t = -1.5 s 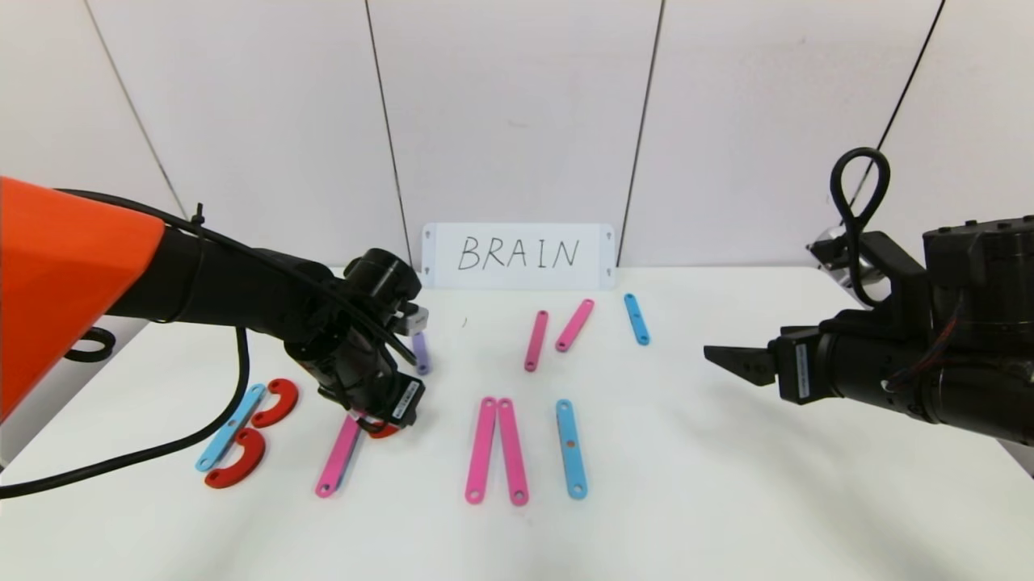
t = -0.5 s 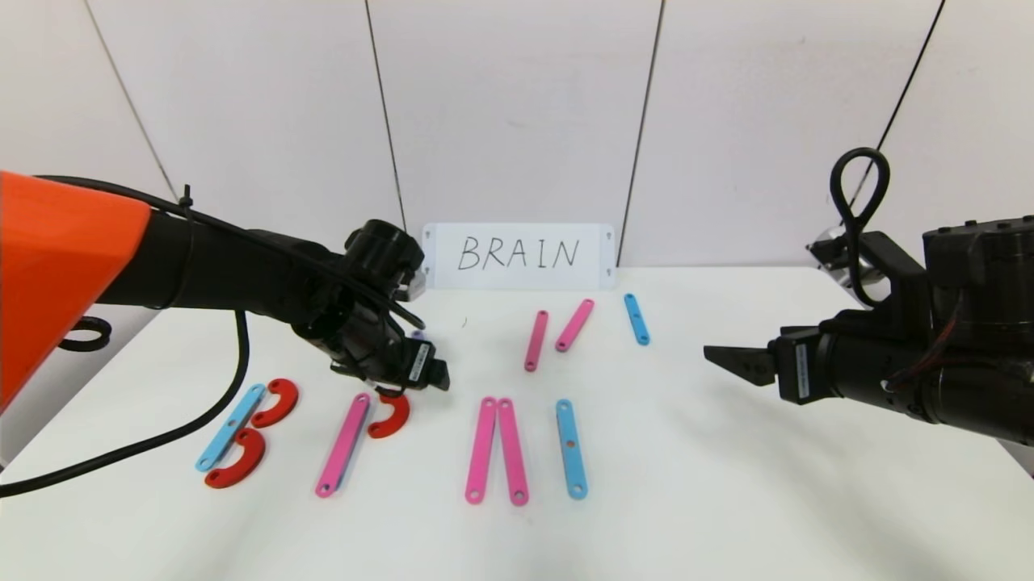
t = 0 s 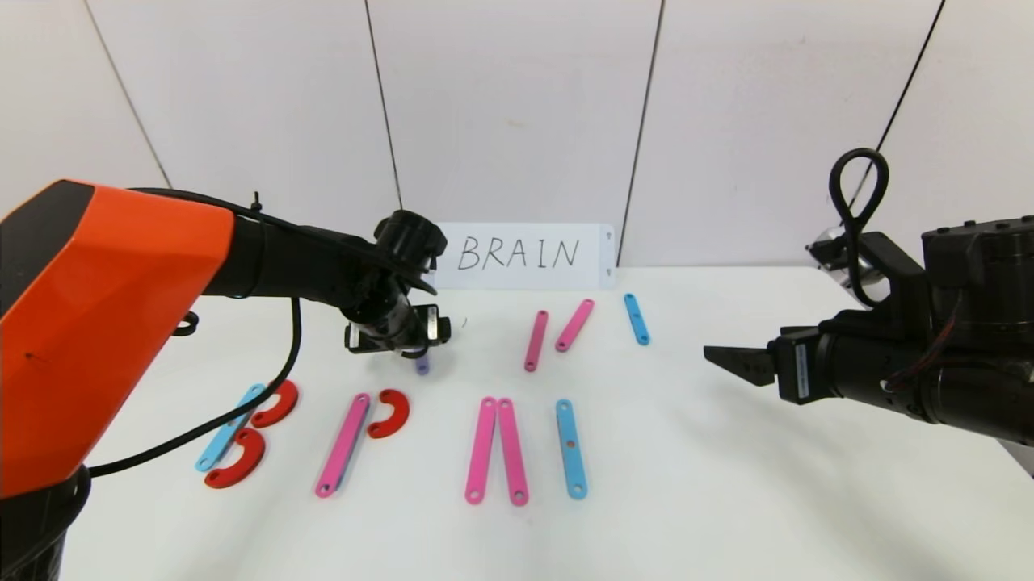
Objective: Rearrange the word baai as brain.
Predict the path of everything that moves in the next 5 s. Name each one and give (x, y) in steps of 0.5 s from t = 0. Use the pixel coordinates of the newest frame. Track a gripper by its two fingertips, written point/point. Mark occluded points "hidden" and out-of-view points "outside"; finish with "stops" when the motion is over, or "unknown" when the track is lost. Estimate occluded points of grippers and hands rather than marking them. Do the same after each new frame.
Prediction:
short purple strip: (418, 349) (414, 349) (410, 350) (407, 350) (406, 339) (373, 343) (361, 385) (368, 430) (373, 460) stops
robot's left gripper: (372, 343)/(439, 337) (375, 348)/(439, 341) (394, 349)/(424, 346) (404, 349)/(413, 348) (402, 338)/(411, 336) (367, 337)/(377, 334) (348, 385)/(360, 381) (363, 427)/(374, 422) (365, 453)/(376, 448) stops

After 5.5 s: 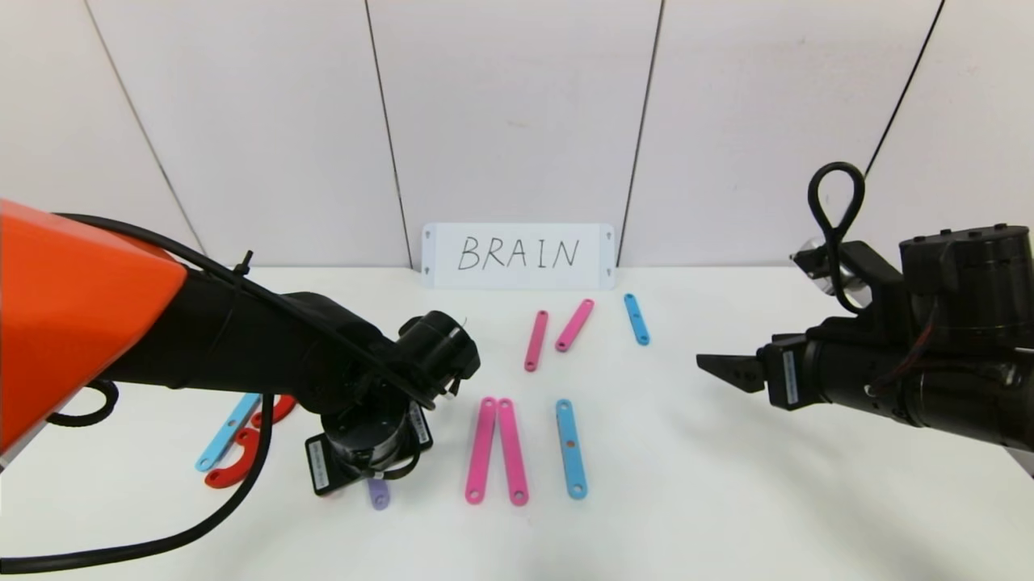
robot's left gripper: (346, 464)/(399, 443) (332, 469)/(416, 436) (330, 456)/(417, 424) (339, 407)/(428, 399) (317, 339)/(390, 348) (273, 290)/(335, 296) (245, 274)/(307, 278) (238, 271)/(301, 276) (241, 273)/(304, 278) stops
robot's right gripper: (710, 357)/(781, 341) (708, 358)/(779, 342) (707, 358)/(779, 342) (707, 358)/(778, 342) (707, 355)/(778, 340) (707, 355)/(778, 340) (687, 325)/(761, 314) (622, 281)/(694, 279) (583, 296)/(645, 294) (569, 308)/(626, 305) (567, 316)/(623, 312)

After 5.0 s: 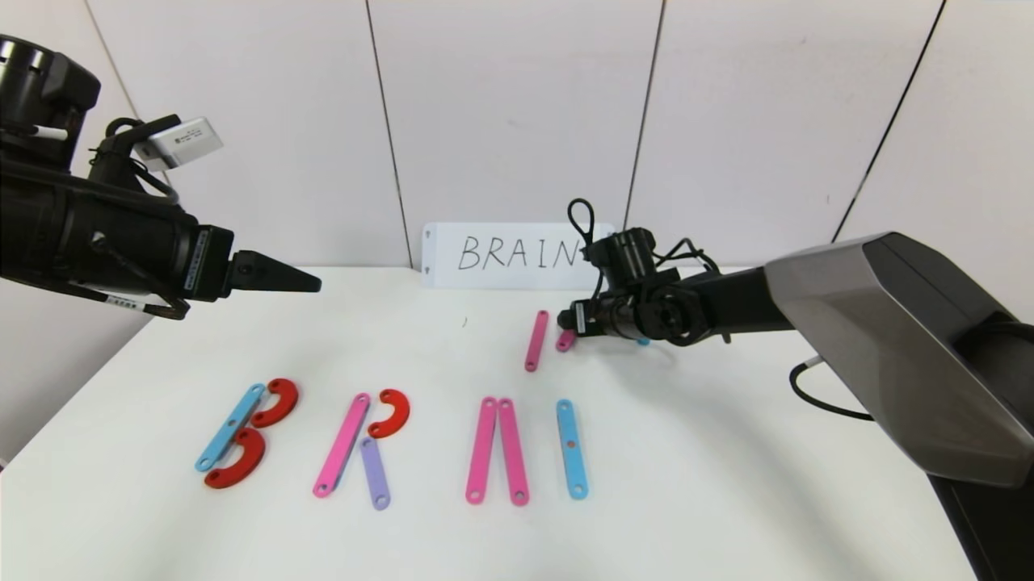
pink strip: (575, 324) (576, 326) (588, 328) (591, 328) (614, 341) (626, 383) (628, 408) (627, 419) (625, 431) stops
robot's right gripper: (567, 316)/(623, 312) (572, 320)/(611, 317) (587, 321)/(595, 321) (591, 320)/(599, 319) (614, 320)/(623, 320) (622, 376)/(633, 376) (624, 399)/(635, 399) (623, 408)/(635, 408) (613, 415)/(642, 414) (593, 413)/(666, 413) (595, 410)/(670, 410)

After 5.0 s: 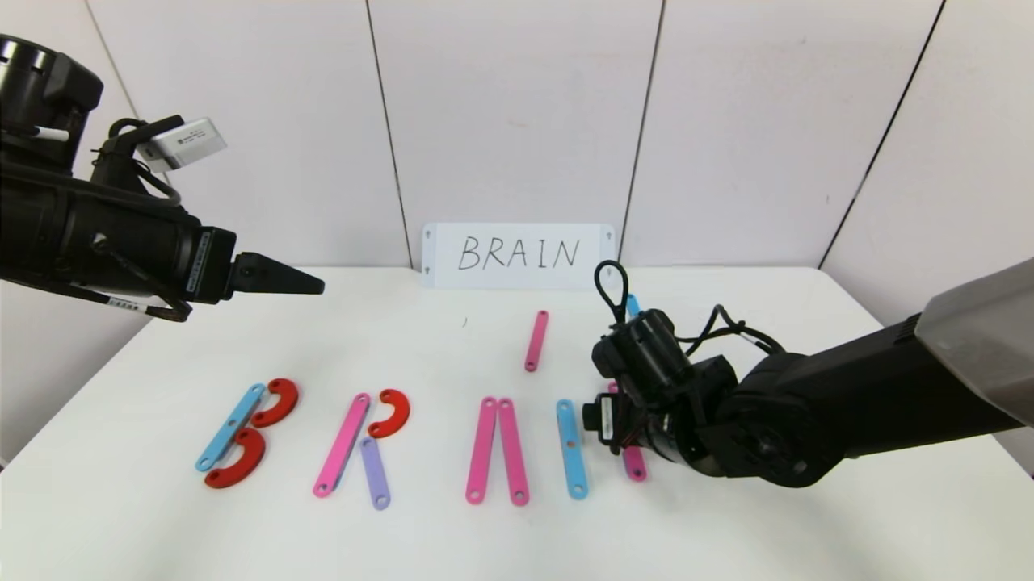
blue strip: (637, 320) (637, 320) (637, 320) (637, 320) (637, 320) (636, 320) (635, 320) (643, 335) (651, 352) (659, 381) (665, 411)
robot's right gripper: (595, 410)/(670, 410) (615, 364)/(688, 361) (622, 327)/(686, 324) (614, 318)/(671, 314) (614, 319)/(665, 316) (634, 319)/(647, 318) (638, 320)/(645, 319) (645, 323)/(653, 323) (654, 353)/(662, 351) (665, 387)/(673, 385) (671, 410)/(678, 407)

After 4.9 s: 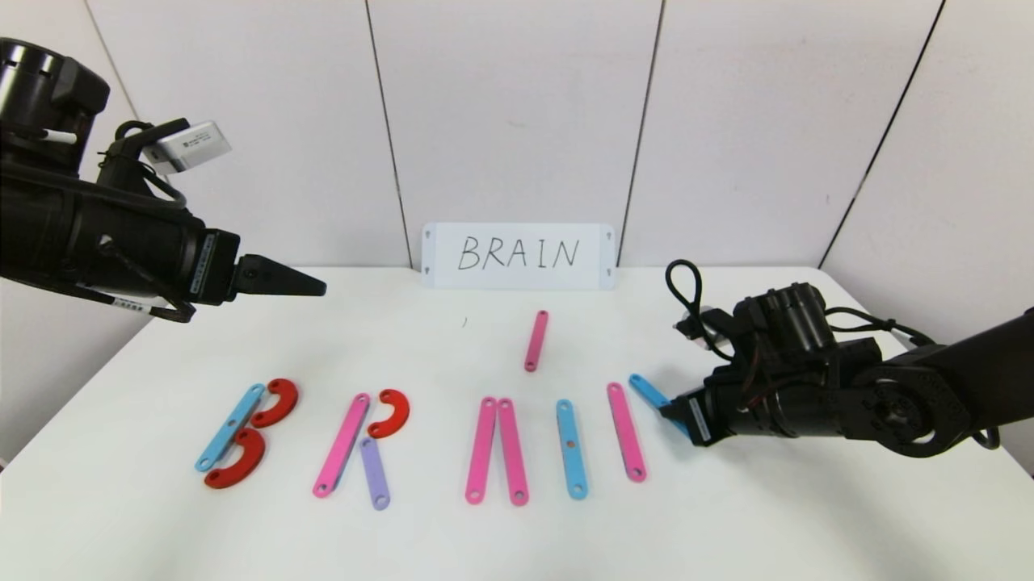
robot's right gripper: (671, 409)/(678, 406) (665, 415)/(672, 412) (664, 416)/(672, 413) (661, 421)/(676, 414) (647, 422)/(697, 400) (623, 387)/(680, 368) (566, 336)/(626, 322) (540, 329)/(596, 316) (526, 335)/(581, 321) (524, 341)/(573, 328) (541, 337)/(552, 334)

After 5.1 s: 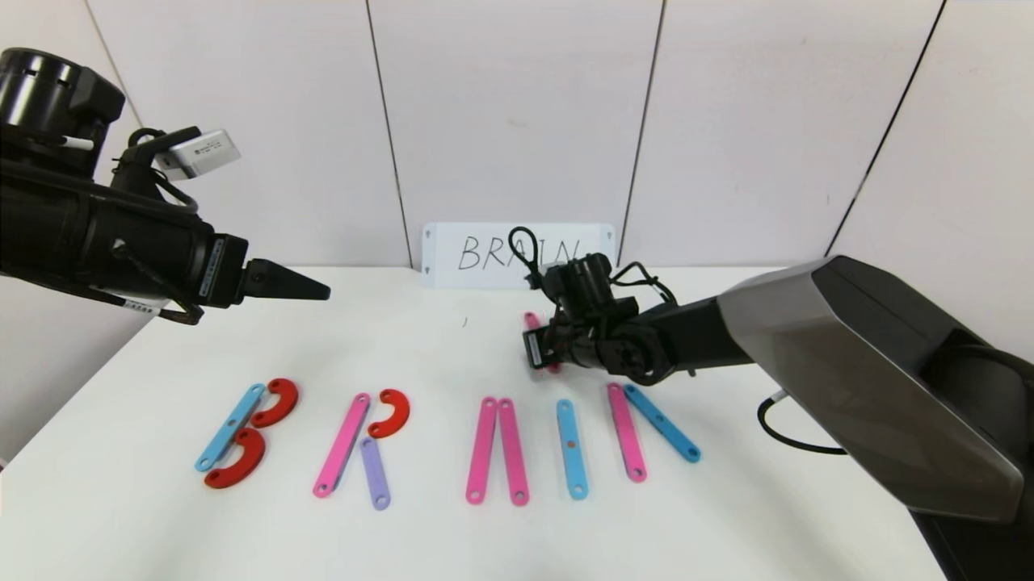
dark pink strip: (543, 342) (544, 342) (561, 329) (616, 325) (673, 360) (691, 395) (695, 409) stops
robot's right gripper: (542, 337)/(551, 335) (543, 337)/(551, 335) (563, 317)/(571, 315) (619, 314)/(628, 313) (681, 351)/(690, 351) (693, 391)/(702, 391) (694, 405)/(703, 405) (684, 399)/(702, 400) (662, 400)/(726, 403) (659, 398)/(730, 401) (653, 379)/(722, 373)

